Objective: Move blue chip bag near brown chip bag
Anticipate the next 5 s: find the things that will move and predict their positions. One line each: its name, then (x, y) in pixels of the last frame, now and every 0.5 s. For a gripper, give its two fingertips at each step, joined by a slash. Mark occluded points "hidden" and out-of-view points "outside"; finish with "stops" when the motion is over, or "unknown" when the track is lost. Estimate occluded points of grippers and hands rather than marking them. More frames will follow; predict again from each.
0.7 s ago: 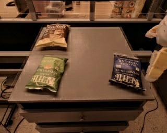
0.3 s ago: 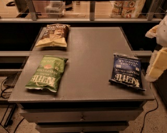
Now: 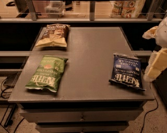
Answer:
blue chip bag: (127, 71) (127, 71) (127, 71) (127, 71) (127, 71) (125, 68) (119, 59) (112, 47) (109, 43) (106, 41) (97, 37)
robot gripper: (143, 36)/(147, 80) (136, 39)/(138, 79) (132, 44)/(132, 80) (129, 50)/(127, 82) (126, 56)/(123, 81) (122, 61)/(121, 72) (117, 55)/(116, 61) (111, 43)/(110, 48) (109, 38)/(108, 43) (106, 36)/(106, 41) (98, 33)/(97, 37)

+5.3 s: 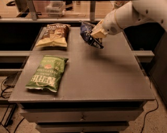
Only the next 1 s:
blue chip bag: (91, 35) (85, 37) (82, 41)
robot gripper: (92, 31)/(91, 35) (86, 32)/(84, 37) (83, 33)/(79, 42)

